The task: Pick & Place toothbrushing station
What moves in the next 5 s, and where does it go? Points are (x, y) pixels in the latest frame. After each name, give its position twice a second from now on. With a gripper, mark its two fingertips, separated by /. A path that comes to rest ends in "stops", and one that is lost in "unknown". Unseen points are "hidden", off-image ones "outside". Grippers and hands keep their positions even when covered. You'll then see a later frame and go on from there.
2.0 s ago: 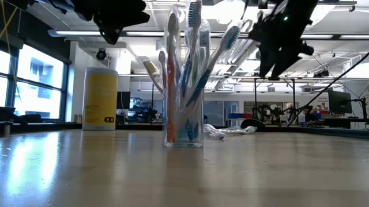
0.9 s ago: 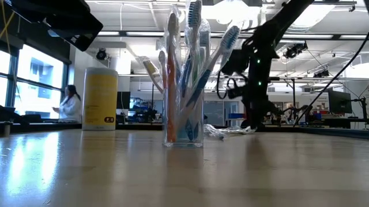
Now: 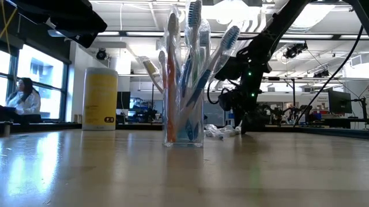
wrapped grey toothbrush: (227, 131) (224, 131) (224, 131) (226, 130) (235, 117) (258, 76) (259, 40) (254, 32) (246, 52) (234, 63) (221, 64)
wrapped blue toothbrush: (203, 132) (203, 132) (203, 132) (192, 131) (186, 131) stops
wrapped blue and white toothbrush: (211, 132) (211, 132) (211, 132) (205, 132) (202, 133) stops
robot's left gripper: (104, 25)/(91, 13) (103, 27)/(90, 15) (105, 25)/(92, 13) (112, 24)/(101, 13) (115, 22)/(106, 12) outside outside outside outside outside outside
robot's right gripper: (243, 133)/(238, 126) (240, 135)/(234, 129) (240, 136)/(232, 130) (240, 140)/(240, 139) (251, 125)/(251, 125) (279, 78)/(279, 78) (276, 44)/(276, 44) (264, 19)/(264, 19) (253, 41)/(253, 41) (240, 49)/(240, 49) (229, 52)/(229, 52)

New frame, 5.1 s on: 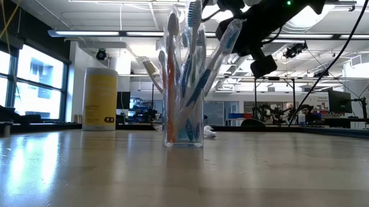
wrapped grey toothbrush: (218, 64) (203, 66) (199, 77) (200, 82) (201, 88) (201, 91) (202, 93) (202, 94) (201, 95) stops
robot's left gripper: outside outside outside outside outside outside outside outside outside outside (168, 11)/(171, 7)
robot's right gripper: (226, 53)/(226, 53) (202, 48)/(202, 48) (186, 50)/(186, 50) (188, 57)/(188, 57) (187, 69)/(187, 69) (187, 74)/(187, 74) (186, 79)/(185, 77) (198, 76)/(192, 64) (206, 44)/(203, 31) (248, 2)/outside (257, 8)/(258, 9)

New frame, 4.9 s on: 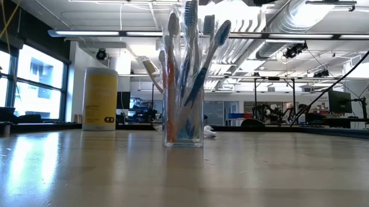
robot's left gripper: outside (189, 66)/(192, 62) (195, 90)/(199, 88) (197, 110)/(202, 108) (203, 121)/(206, 120) (200, 123)/(207, 123) (193, 125)/(203, 126) (189, 128)/(199, 129) stops
robot's right gripper: (254, 3)/(255, 4) (269, 24)/(270, 25) (276, 31)/(277, 31) (276, 31)/(277, 32) (276, 32)/(277, 32) (278, 33)/(279, 33) stops

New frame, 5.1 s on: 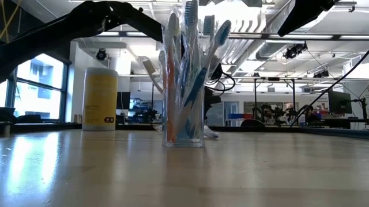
wrapped blue toothbrush: (190, 131) (191, 131) (194, 132) (198, 132) (199, 129) (206, 115) (199, 78) hidden hidden hidden (112, 5)
wrapped blue and white toothbrush: (205, 133) (205, 133) (208, 133) (212, 134) (212, 132) (214, 124) (221, 108) (248, 134) stops
robot's left gripper: (188, 129)/(198, 130) (187, 129)/(198, 130) (188, 130)/(199, 130) (192, 132)/(202, 132) (193, 132)/(198, 132) (199, 136)/(200, 136) (218, 83)/(219, 83) (204, 8)/(204, 8) outside outside outside
robot's right gripper: (280, 34)/(280, 35) (280, 34)/(280, 35) (280, 34)/(280, 35) (280, 35)/(281, 35) (281, 35)/(281, 36) (281, 36)/(282, 36) (281, 35)/(282, 36) (285, 28)/(285, 29) (289, 18)/(288, 21) (290, 12)/(289, 17) (279, 8)/(281, 12)

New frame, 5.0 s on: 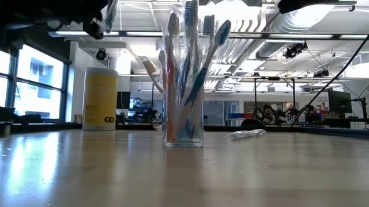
wrapped grey toothbrush: (199, 97) (199, 97) (197, 99) (194, 101) (192, 102) (190, 103) stops
wrapped blue toothbrush: (112, 5) (160, 23) (164, 55) (166, 76) (165, 79) (163, 82) (162, 84) stops
clear cup of toothbrushes: (183, 117) (183, 117) (181, 117) (178, 117) (176, 117) (173, 117) stops
robot's left gripper: outside (163, 19)/(163, 18) (174, 45)/(174, 45) (168, 64)/(168, 63) (165, 82)/(163, 80) (168, 83)/(161, 77) (167, 81)/(160, 75) (166, 83)/(160, 77) (163, 79)/(156, 73) stops
robot's right gripper: (279, 8)/(281, 12) (271, 2)/(273, 7) outside/(270, 0) outside outside outside/(259, 2) outside/(261, 3) outside/(262, 4) outside/(264, 6) (264, 48)/(261, 46) (259, 70)/(256, 69)

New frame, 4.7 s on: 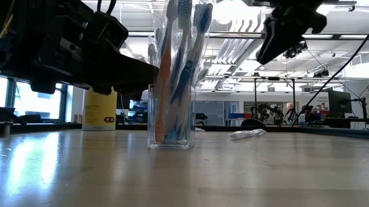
wrapped blue and white toothbrush: (248, 134) (248, 134) (248, 134) (248, 134) (247, 134) (255, 133) (292, 95) hidden hidden hidden hidden
robot's left gripper: (162, 78)/(154, 71) (164, 79)/(153, 71) (160, 85)/(147, 73) (148, 50)/(129, 31) (145, 52)/(123, 33) (145, 51)/(123, 32) (134, 10)/outside outside outside outside outside
robot's right gripper: (262, 64)/(259, 62) (260, 74)/(257, 74) (251, 74)/(245, 75) (250, 113)/(244, 112) (249, 148)/(243, 146) (247, 142)/(246, 141) (267, 98)/(267, 98) outside outside outside outside

